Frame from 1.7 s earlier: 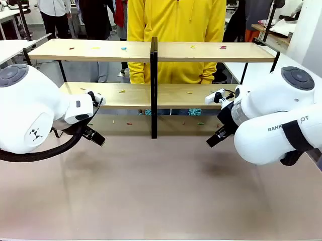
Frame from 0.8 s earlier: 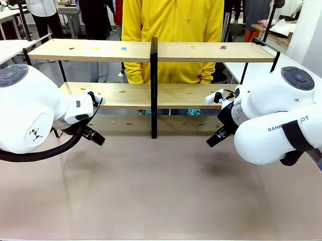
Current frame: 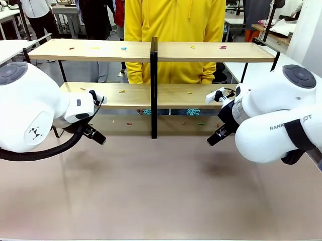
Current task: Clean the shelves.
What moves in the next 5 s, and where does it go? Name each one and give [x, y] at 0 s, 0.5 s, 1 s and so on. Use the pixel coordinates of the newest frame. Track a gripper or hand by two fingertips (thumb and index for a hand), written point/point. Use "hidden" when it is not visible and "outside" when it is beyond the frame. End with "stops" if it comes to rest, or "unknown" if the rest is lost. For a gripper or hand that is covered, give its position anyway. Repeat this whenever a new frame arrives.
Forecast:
turquoise microfiber duster: [193, 112] [188, 111] [182, 110] [174, 90] [167, 35] [177, 5] [189, 1] [198, 2] [207, 3] [211, 5] [211, 7]
left gripper: [104, 142]/[101, 140] [73, 105]/[66, 103] [42, 68]/[31, 65] [27, 46]/[14, 43] [29, 47]/[16, 44] stops
right gripper: [209, 143]/[213, 141] [234, 116]/[241, 113] [259, 89]/[269, 86] [272, 74]/[283, 71] [269, 77]/[280, 74] [270, 70]/[291, 69] [270, 64]/[297, 64] [268, 62]/[296, 62] [266, 60]/[296, 60] [263, 49]/[288, 56] [259, 23]/[278, 44]
hand on the right: [199, 104]/[200, 108] [197, 96]/[197, 101] [196, 88]/[193, 94] [188, 72]/[183, 80] [177, 29]/[171, 35] [184, 3]/[179, 5] [195, 2]/[189, 2] [203, 5]/[195, 6] [211, 8]/[202, 10] [214, 11]/[205, 13] [215, 12]/[206, 14]

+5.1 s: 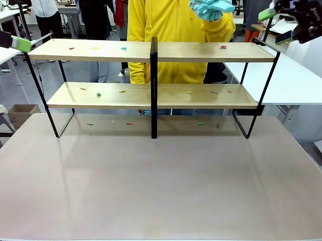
turquoise microfiber duster: [211, 7] [212, 7] [212, 7] [213, 7] [220, 6] [258, 3] [294, 1] [315, 2] [309, 1] [295, 1] [281, 1]
turquoise microfiber duster: [148, 112] [148, 112] [148, 112] [148, 112] [149, 112] [149, 112] [149, 112] hidden [147, 111] [152, 102] [157, 93]
right gripper: [259, 17]/[276, 41] [236, 0]/[242, 28] [225, 0]/[229, 23] [216, 1]/[217, 18] [223, 4]/[225, 13] [272, 2]/[273, 9] [311, 1]/[312, 6] outside outside outside outside
hand on the left: [143, 110]/[140, 113] [144, 110]/[141, 113] [144, 110]/[141, 113] [144, 110]/[141, 113] [146, 110]/[143, 114] [145, 110]/[142, 114] [144, 111]/[141, 114] [141, 111]/[137, 115] [140, 108]/[137, 111] [147, 90]/[144, 94] [153, 73]/[150, 76]
hand on the right: [215, 13]/[206, 14] [216, 13]/[207, 14] [216, 13]/[207, 14] [217, 13]/[208, 14] [219, 22]/[211, 23] [213, 67]/[210, 70] [207, 105]/[209, 110] [200, 111]/[203, 116] [188, 111]/[192, 115] [178, 109]/[182, 113] [169, 106]/[172, 111]

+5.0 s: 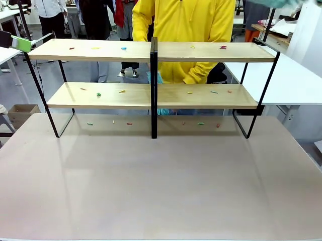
turquoise microfiber duster: [281, 1] [272, 4] [264, 8] [255, 11] [247, 14] [238, 18] [230, 21] [221, 24] [212, 27] [202, 29] [215, 30]
turquoise microfiber duster: [157, 93] [152, 87] [147, 80] [143, 73] [138, 66] [133, 59] [128, 53] [124, 46] [121, 42] hidden hidden
red paper scrap: [71, 48] [73, 61] [75, 73] [77, 86] [78, 98] [80, 111] [82, 124] [83, 136] [85, 144] stops
yellow paper scrap: [95, 48] [93, 61] [91, 74] [90, 87] [88, 100] [86, 113] [84, 126] [82, 139] [81, 147] stops
blue paper scrap: [124, 49] [118, 62] [112, 76] [106, 90] [100, 103] [94, 117] [88, 130] [82, 144] [78, 152] stops
right gripper: outside outside outside outside outside outside outside outside [222, 27]/[225, 31] [212, 27]/[215, 31] [224, 28]/[228, 30]
hand on the left: [153, 73]/[150, 76] [147, 69]/[143, 72] [140, 65]/[136, 67] [134, 60]/[129, 63] [128, 56]/[123, 59] [121, 52]/[116, 55] [115, 47]/[109, 51] [108, 43]/[102, 47] [111, 54]/[105, 58] [127, 90]/[122, 93] [137, 111]/[134, 114]
hand on the right: [169, 106]/[172, 111] [172, 107]/[174, 112] [175, 108]/[177, 112] [178, 108]/[180, 113] [182, 109]/[183, 113] [185, 109]/[186, 113] [188, 110]/[189, 114] [192, 110]/[191, 114] [194, 111]/[194, 115] [193, 111]/[195, 115] [194, 111]/[197, 115]

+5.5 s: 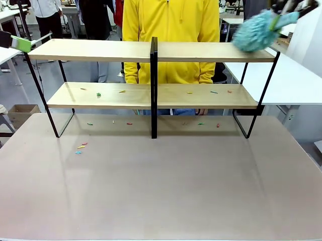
turquoise microfiber duster: [263, 29] [270, 9] [245, 2] hidden hidden hidden hidden hidden [229, 77] [215, 108] [164, 111]
turquoise microfiber duster: [137, 112] [155, 99] [166, 66] [176, 64] [201, 76] [223, 79] [235, 80] [231, 74] hidden hidden hidden
magenta paper scrap: hidden [283, 108] [280, 128] stops
yellow paper scrap: [190, 93] [190, 93] [190, 93] [191, 93] hidden hidden hidden [265, 135] stops
blue paper scrap: [214, 92] [214, 92] [214, 92] [214, 92] hidden hidden hidden [257, 133] stops
orange paper scrap: [229, 91] [229, 91] [229, 91] [229, 91] hidden hidden hidden [235, 122] [235, 122] hidden [235, 122]
right gripper: [271, 29]/[275, 30] [278, 9]/[281, 12] outside outside outside outside outside outside [311, 84]/[309, 79] [291, 112]/[289, 107] [203, 119]/[205, 115]
hand on the left: [139, 110]/[136, 114] [145, 83]/[142, 87] [152, 49]/[150, 54] [170, 44]/[167, 49] [195, 56]/[190, 61] [210, 62]/[205, 66] [217, 64]/[214, 68] [208, 62]/[205, 65] outside outside outside
hand on the right: [196, 111]/[199, 115] [198, 107]/[199, 111] [205, 104]/[206, 108] [209, 103]/[210, 108] outside outside outside outside outside outside outside

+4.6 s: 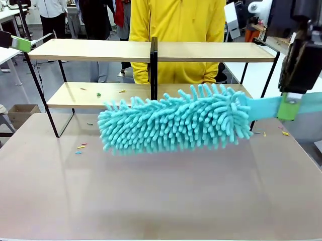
turquoise microfiber duster: [211, 115] [152, 109] [141, 94] [131, 91] [133, 83] [130, 89] [119, 93] [99, 92] [88, 92] [88, 95] [82, 95]
turquoise microfiber duster: hidden hidden hidden [169, 107] [190, 106] [222, 106] [223, 97] [195, 99] [155, 109] hidden [143, 106]
orange paper scrap: [83, 89] [83, 89] [83, 89] [83, 89] [83, 89] [83, 89] [83, 89] hidden hidden [62, 95] [39, 136]
green paper scrap: [99, 95] [99, 95] hidden [99, 95] [99, 95] [99, 95] [99, 95] hidden hidden hidden [56, 156]
yellow paper scrap: [122, 91] [122, 91] hidden hidden [122, 91] hidden hidden hidden hidden hidden [45, 170]
orange paper scrap: hidden [235, 122] [235, 122] [235, 122] [235, 122] hidden [246, 124] stops
pink paper scrap: hidden [183, 123] [183, 123] [183, 123] hidden hidden [254, 126] stops
green paper scrap: hidden [201, 124] [201, 124] [201, 124] [201, 124] hidden [247, 121] stops
red paper scrap: hidden [218, 126] [218, 126] [218, 126] [218, 126] hidden [242, 124] stops
right gripper: [286, 119]/[284, 113] [183, 118]/[186, 115] [162, 104]/[165, 102] [147, 106]/[150, 104] [140, 99]/[143, 98] [134, 108]/[138, 107] [123, 112]/[127, 111] [105, 112]/[109, 111] [96, 113]/[100, 112] [101, 114]/[104, 112] [115, 106]/[119, 104]
hand on the left: outside outside outside outside [187, 80]/[184, 86] [212, 79]/[209, 85] [211, 75]/[208, 80] [179, 80]/[176, 84] [151, 98]/[148, 102] [141, 109]/[138, 113] outside
hand on the right: outside outside [203, 111]/[205, 115] [204, 107]/[204, 111] outside outside outside [213, 107]/[212, 111] [205, 110]/[205, 114] [199, 111]/[201, 115] [198, 110]/[200, 114]

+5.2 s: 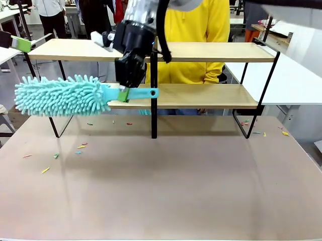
turquoise microfiber duster: [80, 95] [117, 79] [192, 66] [251, 53] [286, 21] hidden hidden hidden hidden hidden [274, 194]
turquoise microfiber duster: [143, 106] [122, 84] [100, 103] [85, 106] [100, 101] [141, 97] [143, 110] hidden hidden hidden hidden
green paper scrap: [90, 124] [90, 124] [90, 124] hidden [63, 130] [63, 130] [63, 130] [63, 130] [63, 130] hidden hidden
pale yellow paper scrap: [113, 122] [113, 122] hidden hidden [51, 127] [51, 127] [51, 127] [51, 127] [51, 127] hidden hidden
red paper scrap: [129, 124] [120, 124] [106, 126] hidden hidden hidden hidden hidden hidden hidden hidden
left gripper: [31, 47]/[17, 44] [31, 47]/[17, 44] [31, 47]/[17, 44] [31, 47]/[17, 44] [31, 47]/[17, 44] [31, 47]/[17, 44] [31, 47]/[17, 44] [31, 47]/[18, 45] [36, 58]/[24, 58] [53, 104]/[49, 116] [64, 132]/[64, 150]
right gripper: [122, 101]/[125, 99] [159, 88]/[163, 86] [231, 87]/[234, 84] [286, 85]/[288, 82] [318, 52]/[320, 49] outside outside outside outside outside outside
hand on the left: outside outside outside [106, 81]/[99, 84] [116, 82]/[109, 84] [136, 79]/[132, 84] [138, 101]/[134, 105] [141, 111]/[138, 115] [143, 110]/[140, 114] [148, 107]/[145, 110] [153, 104]/[150, 108]
hand on the right: [199, 110]/[199, 114] [202, 106]/[203, 110] outside outside outside outside [197, 109]/[198, 113] [201, 111]/[202, 115] [201, 110]/[202, 114] [206, 108]/[207, 112] [209, 106]/[210, 110]

